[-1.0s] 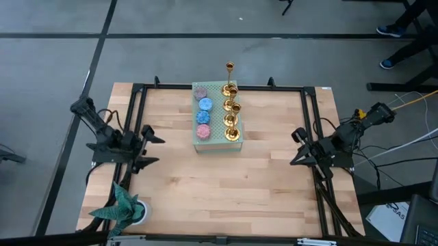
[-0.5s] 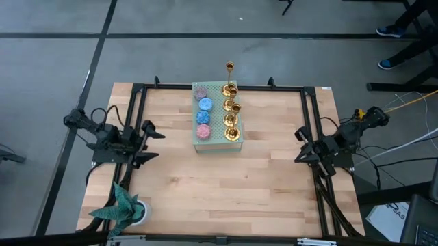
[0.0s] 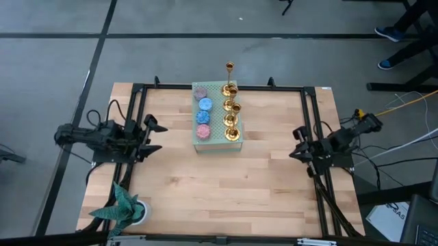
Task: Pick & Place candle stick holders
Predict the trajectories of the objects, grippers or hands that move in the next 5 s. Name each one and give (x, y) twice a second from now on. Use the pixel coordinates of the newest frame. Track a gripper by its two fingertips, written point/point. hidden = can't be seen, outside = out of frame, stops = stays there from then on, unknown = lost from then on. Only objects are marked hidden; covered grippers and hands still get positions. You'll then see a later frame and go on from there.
robot's left gripper: (168, 130)/(163, 147) (170, 127)/(165, 142) (170, 119)/(168, 134) (174, 128)/(172, 140) (174, 127)/(173, 142) stops
robot's right gripper: (291, 156)/(291, 155) (280, 156)/(279, 156) (275, 154)/(275, 154) stops

